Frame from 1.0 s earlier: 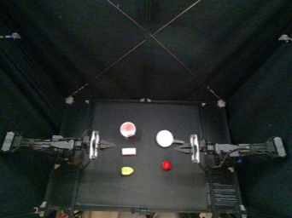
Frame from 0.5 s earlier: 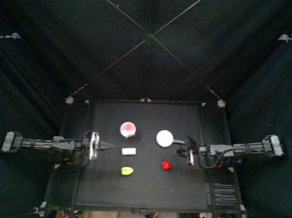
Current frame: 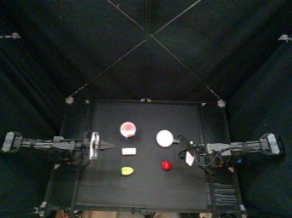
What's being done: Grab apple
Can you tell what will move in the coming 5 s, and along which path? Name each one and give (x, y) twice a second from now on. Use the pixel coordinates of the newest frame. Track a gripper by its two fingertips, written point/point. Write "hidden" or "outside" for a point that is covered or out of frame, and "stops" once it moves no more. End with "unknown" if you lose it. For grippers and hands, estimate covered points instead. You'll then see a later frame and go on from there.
robot's right gripper: (176, 157)/(176, 157) (177, 150)/(177, 150) (177, 161)/(177, 161) (174, 163)/(174, 163) (173, 168)/(173, 168) (171, 172)/(171, 169) (169, 173)/(172, 163) (166, 170)/(169, 161) (163, 170)/(166, 161) (163, 169)/(166, 160) (163, 168)/(166, 159)

